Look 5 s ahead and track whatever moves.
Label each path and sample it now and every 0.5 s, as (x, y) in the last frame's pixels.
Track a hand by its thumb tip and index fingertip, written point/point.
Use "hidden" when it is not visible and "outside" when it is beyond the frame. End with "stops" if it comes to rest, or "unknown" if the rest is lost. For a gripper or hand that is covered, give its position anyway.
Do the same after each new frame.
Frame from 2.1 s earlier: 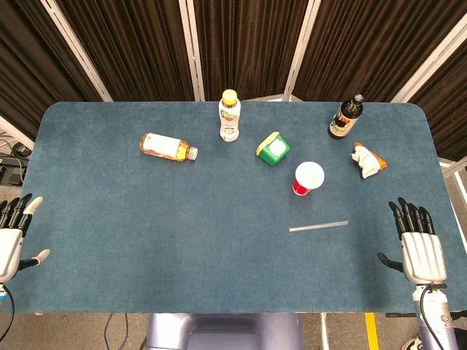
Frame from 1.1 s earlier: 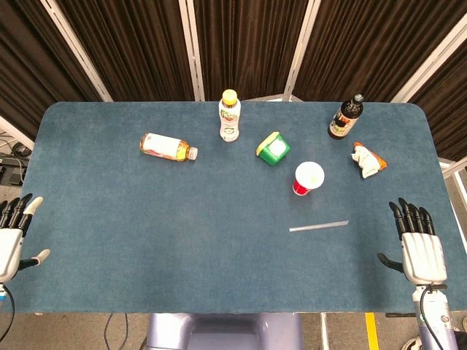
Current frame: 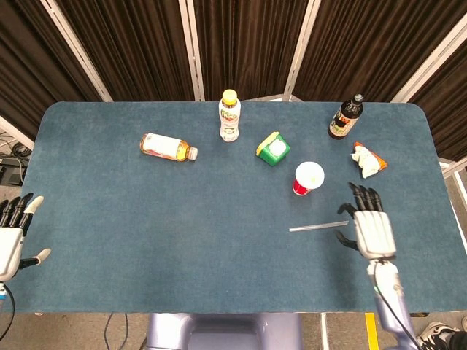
clear plastic straw: (319, 227) (319, 227) (319, 227) (319, 227) (319, 227) (319, 227) (319, 227) (318, 226) (323, 213) (328, 174) (341, 138)
right robot hand: (336, 232)/(339, 212) (321, 226)/(322, 209) (314, 228)/(316, 214) (312, 230)/(314, 219) (310, 231)/(312, 223) (311, 231)/(312, 224) (312, 230)/(312, 224) (312, 229)/(312, 223) (317, 217)/(318, 210) (328, 178)/(329, 169) (341, 142)/(344, 137)

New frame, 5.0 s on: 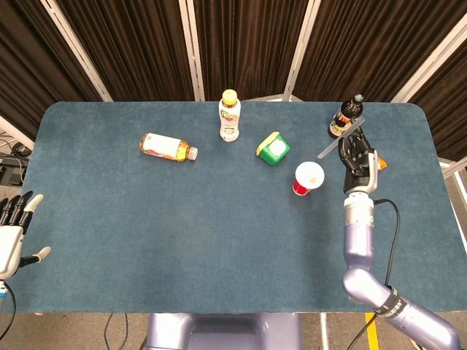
clear plastic straw: (341, 138) (330, 152) (328, 157) (327, 158) (329, 157) (331, 156) (337, 159) (333, 162) (323, 170) (312, 182) (312, 182)
right robot hand: (341, 142)/(344, 137) (330, 157)/(333, 151) (328, 160)/(331, 154) (326, 162)/(330, 156) (328, 160)/(332, 155) (331, 160)/(334, 154) (336, 162)/(339, 157) (334, 164)/(337, 160) (329, 166)/(333, 161) (331, 167)/(336, 156) (349, 168)/(372, 141)

